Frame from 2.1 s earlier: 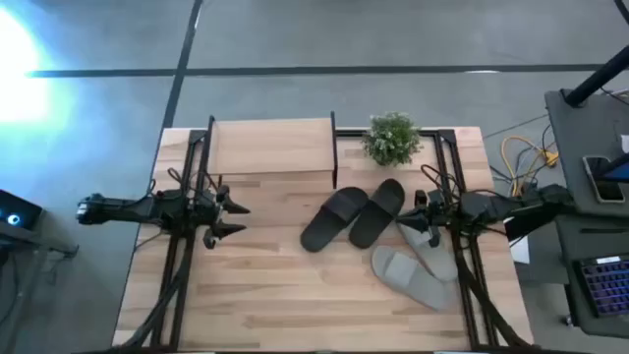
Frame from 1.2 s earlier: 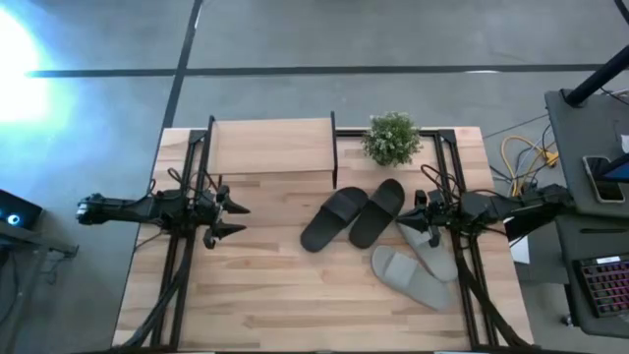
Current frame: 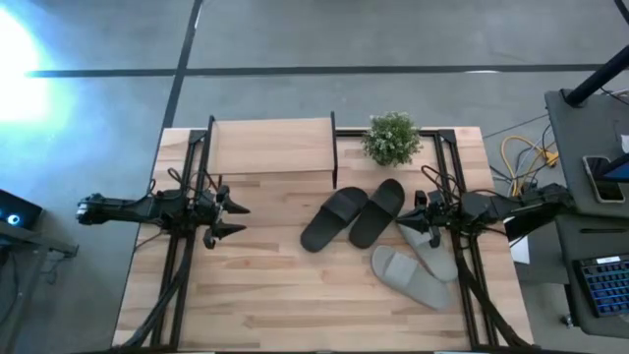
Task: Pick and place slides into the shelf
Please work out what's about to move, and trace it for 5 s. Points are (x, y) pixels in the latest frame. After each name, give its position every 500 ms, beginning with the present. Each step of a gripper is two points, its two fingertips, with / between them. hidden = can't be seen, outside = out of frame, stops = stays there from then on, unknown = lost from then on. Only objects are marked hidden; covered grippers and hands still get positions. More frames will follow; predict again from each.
robot's left gripper: (250, 214)/(247, 228) (250, 214)/(247, 228) (250, 214)/(247, 228) (250, 214)/(247, 228) (250, 214)/(247, 228) (250, 214)/(247, 228) (242, 202)/(236, 215) (198, 178)/(188, 194) (245, 179)/(244, 189) (255, 176)/(252, 183) (265, 177)/(263, 183)
robot's right gripper: (396, 220)/(396, 220) (396, 220)/(396, 220) (398, 206)/(398, 206) (399, 204)/(399, 204) (398, 204)/(398, 204) (402, 189)/(402, 189) (405, 184)/(405, 184) (399, 188)/(398, 188) (403, 182)/(408, 178) (413, 180)/(418, 175) (398, 191)/(403, 184)

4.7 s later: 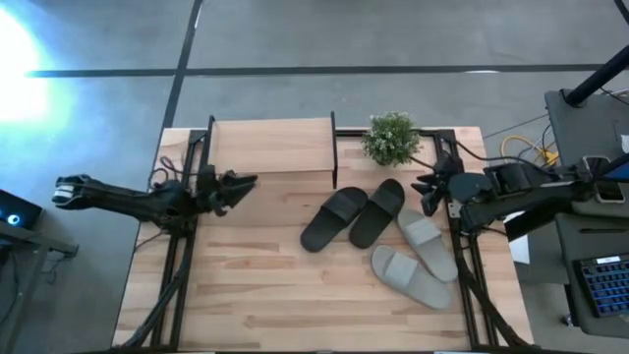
black slide sandal: (377, 213) (377, 213) (377, 213) (377, 213) (377, 213) (377, 213) (380, 209) (378, 214) (352, 209) (319, 173) (300, 153)
robot's left gripper: (261, 179)/(259, 186) (263, 173)/(261, 180) (263, 173)/(268, 186) (246, 171)/(251, 181) (242, 174)/(247, 183) (243, 175)/(248, 184) (247, 177)/(252, 186) (248, 173)/(253, 183) (242, 171)/(248, 181) (228, 172)/(234, 181) (216, 163)/(223, 172)
robot's right gripper: (411, 186)/(415, 180) (392, 183)/(397, 176) (398, 200)/(403, 192) (391, 217)/(396, 210) (385, 208)/(392, 200) (380, 210)/(387, 201) (388, 197)/(394, 190) (385, 200)/(386, 200) (355, 186)/(355, 186) (310, 147)/(310, 147) (289, 129)/(289, 129)

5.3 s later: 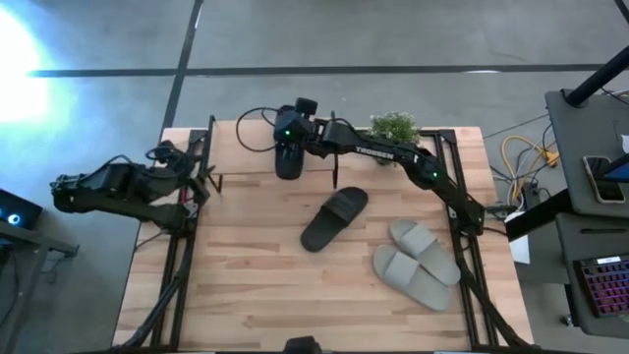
robot's left gripper: (211, 158)/(218, 167) (212, 158)/(219, 167) (214, 158)/(221, 167) (223, 166)/(229, 175) (223, 165)/(230, 171) (226, 162)/(233, 169) (226, 163)/(233, 170) (226, 165)/(232, 173) stops
robot's right gripper: (291, 123)/(291, 122) (293, 126)/(294, 122) (295, 136)/(298, 126) (313, 140)/(318, 133) (321, 138)/(321, 138) (311, 130)/(311, 130) (332, 142)/(332, 142) (351, 184)/(352, 182) (348, 222)/(356, 210) (341, 227)/(350, 216) (336, 224)/(345, 210)

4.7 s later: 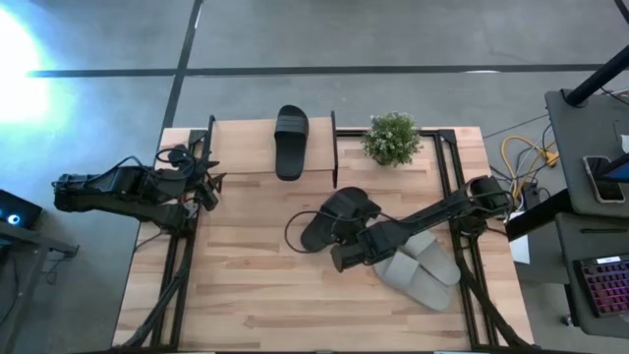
black slide sandal: (334, 218) (334, 218) (314, 211) (295, 204) (275, 197) (245, 156) (256, 141) (260, 140) (265, 139) stops
robot's left gripper: (223, 165)/(229, 174) (223, 165)/(229, 174) (223, 164)/(229, 174) (223, 164)/(229, 174) (213, 155)/(220, 164) (187, 145)/(193, 152) (199, 151)/(206, 159) (207, 153)/(214, 161) (208, 150)/(215, 158) (218, 155)/(225, 164) (215, 156)/(222, 164)
robot's right gripper: (338, 224)/(346, 212) (338, 217)/(348, 205) (346, 212)/(353, 202) (332, 217)/(332, 216) (285, 178)/(285, 177) (257, 131)/(257, 130) (268, 122)/(268, 122) (266, 127)/(268, 122) (270, 124)/(275, 113) (272, 131)/(277, 120) (263, 145)/(269, 131)

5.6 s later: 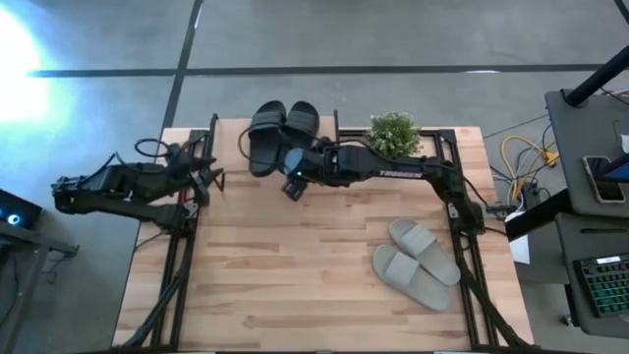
robot's left gripper: (222, 162)/(228, 171) (233, 173)/(238, 182) (240, 176)/(245, 185) (227, 158)/(234, 165) (226, 157)/(233, 164) (227, 158)/(234, 165) (227, 158)/(234, 165) (241, 175)/(246, 184) (259, 172)/(263, 181) (251, 160)/(256, 170) (238, 154)/(244, 163)
robot's right gripper: (293, 173)/(303, 162) (285, 189)/(287, 187) (300, 179)/(300, 179) (327, 132)/(327, 132) (323, 125)/(323, 125) (314, 118)/(314, 118) (311, 123)/(311, 123) (323, 112)/(323, 112) (326, 117)/(326, 117) (330, 124)/(330, 124) (324, 123)/(324, 123)

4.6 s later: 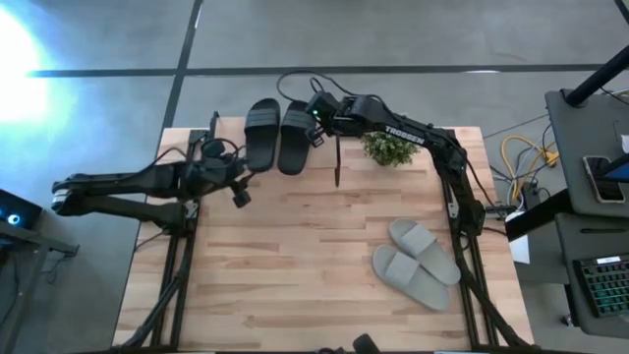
gray slide sandal: (426, 251) (426, 251) (426, 251) (426, 251) (426, 251) (426, 251) (424, 246) (417, 235) (393, 228) (352, 224) (314, 213)
robot's left gripper: (248, 161)/(253, 170) (236, 154)/(242, 163) (238, 155)/(244, 163) (244, 163)/(249, 172) (251, 171)/(256, 180) (254, 176)/(258, 183) (251, 174)/(256, 182) (254, 175)/(258, 183) (253, 175)/(257, 183) (253, 174)/(258, 182) (245, 175)/(247, 184)
robot's right gripper: (329, 123)/(329, 123) (321, 129)/(321, 129) (318, 123)/(318, 123) (356, 162)/(356, 162) (407, 228)/(407, 228) (416, 249)/(426, 250) (411, 247)/(422, 249) (402, 228)/(405, 229) (383, 222)/(383, 222) (346, 217)/(346, 217) (304, 204)/(304, 204)

